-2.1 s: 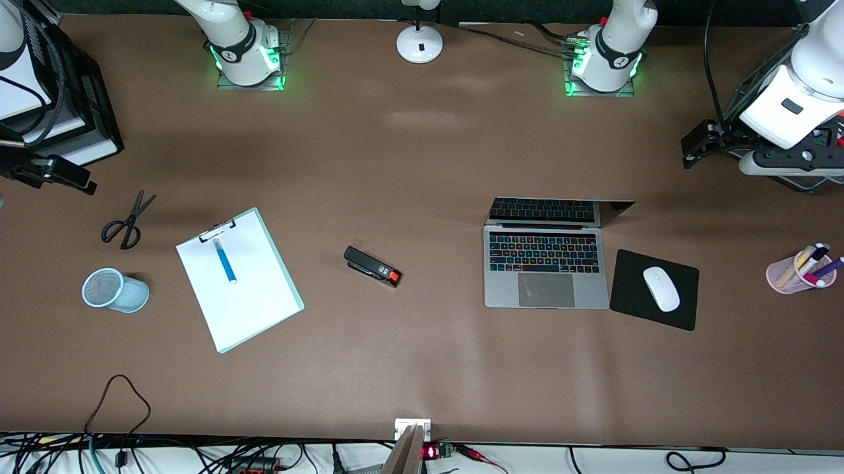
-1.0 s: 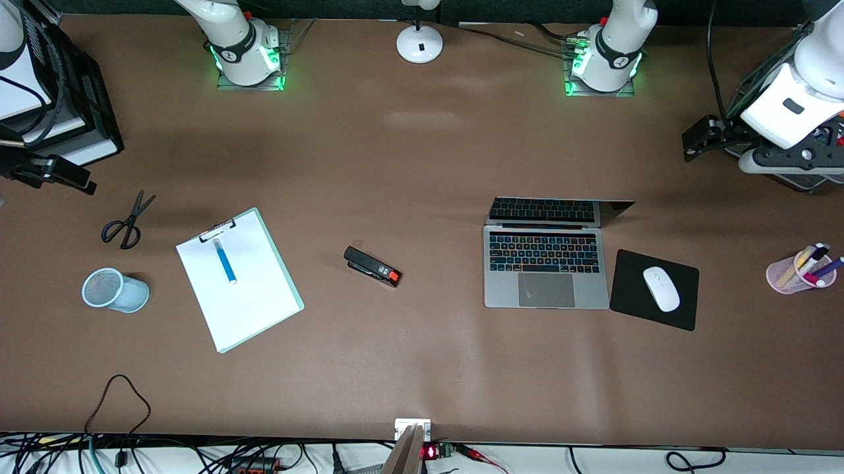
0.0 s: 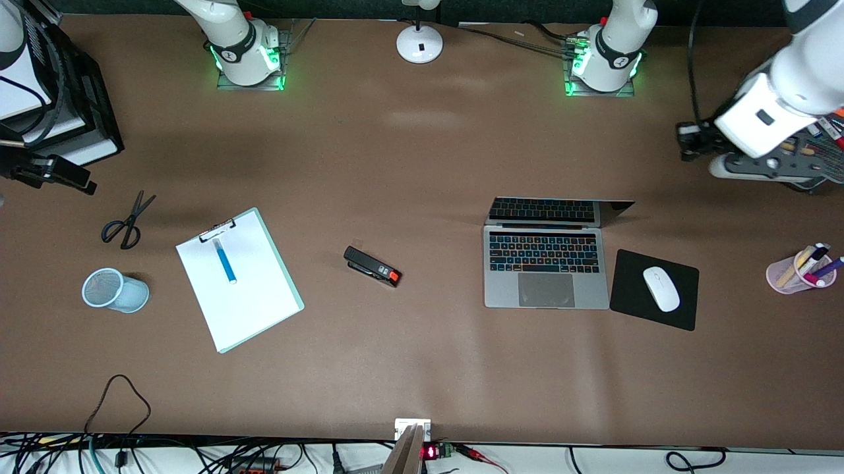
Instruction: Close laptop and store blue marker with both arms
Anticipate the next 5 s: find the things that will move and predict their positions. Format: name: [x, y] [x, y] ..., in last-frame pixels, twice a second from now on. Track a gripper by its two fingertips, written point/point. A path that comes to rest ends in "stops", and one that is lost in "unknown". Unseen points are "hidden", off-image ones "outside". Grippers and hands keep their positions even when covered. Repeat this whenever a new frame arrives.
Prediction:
robot's left gripper: [683, 156]/[684, 156] [630, 134]/[630, 134] [592, 158]/[593, 158] [564, 182]/[564, 182] [564, 206]/[564, 206] [571, 233]/[571, 233] [572, 259]/[572, 259] [569, 278]/[569, 278] [560, 293]/[560, 293] [552, 299]/[552, 299] [549, 301]/[550, 301]
robot's right gripper: [43, 184]/[91, 190] [43, 184]/[91, 190] [55, 191]/[102, 197] [98, 226]/[143, 229] [133, 257]/[176, 254] [163, 278]/[201, 268] [185, 285]/[221, 272] [198, 285]/[230, 273] [210, 283]/[234, 274] [214, 284]/[235, 276] [218, 284]/[234, 277]

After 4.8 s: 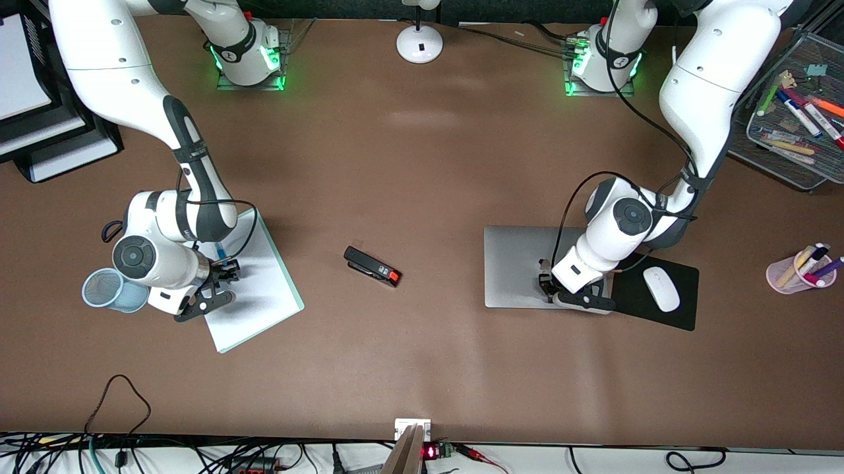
blue marker: [224, 261] [224, 261] [224, 261] [224, 261] [224, 261] [221, 264] [195, 269] [148, 274] [106, 277] [95, 275] [99, 268]
robot's left gripper: [549, 300]/[550, 300] [552, 305]/[552, 305] [568, 301]/[568, 301] [590, 266]/[591, 266] [618, 238]/[623, 239] [635, 227]/[674, 230] [643, 204]/[698, 207] [686, 163]/[743, 169] [696, 161]/[752, 166] [691, 164]/[745, 167] [676, 176]/[730, 181]
robot's right gripper: [217, 284]/[234, 277] [221, 283]/[236, 277] [223, 283]/[235, 278] [225, 282]/[234, 278] [226, 282]/[233, 279] [224, 285]/[231, 283] [212, 291]/[219, 288] [165, 282]/[171, 276] [115, 283]/[120, 276] [84, 278]/[89, 270] [100, 266]/[103, 258]

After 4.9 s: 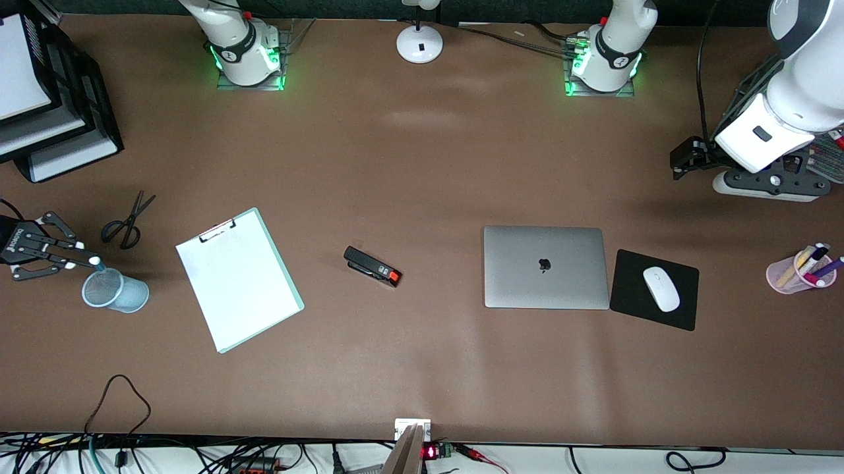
blue marker: [99, 266] [99, 278] [94, 280] [99, 282] [105, 284] [110, 287] [115, 290] stops
robot's left gripper: [676, 175]/[730, 180] [676, 175]/[730, 181] [669, 174]/[723, 180] [662, 173]/[716, 180] [656, 171]/[710, 179] [657, 171]/[711, 179] [657, 166]/[711, 174] [654, 165]/[709, 174] [649, 163]/[703, 172] stops
robot's right gripper: [96, 265]/[100, 257] [96, 278]/[100, 271] [90, 280]/[93, 273] [103, 280]/[106, 273] [101, 284]/[105, 277] [112, 284]/[115, 277] [91, 297]/[105, 267] [53, 289]/[72, 248] [45, 283]/[65, 237] [101, 285]/[119, 239] [117, 290]/[145, 248]

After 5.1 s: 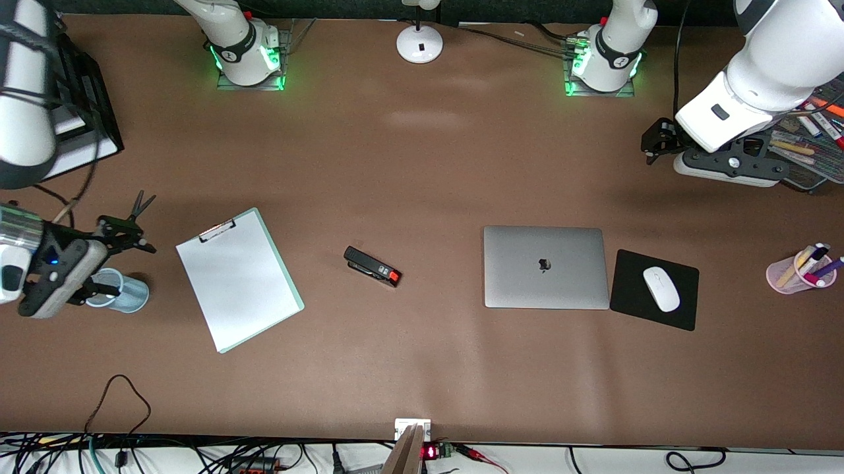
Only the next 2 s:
robot's right gripper: [119, 289]/[151, 251] [133, 263]/[177, 245] [82, 223]/[130, 223] [25, 183]/[77, 187] [36, 160]/[87, 163]

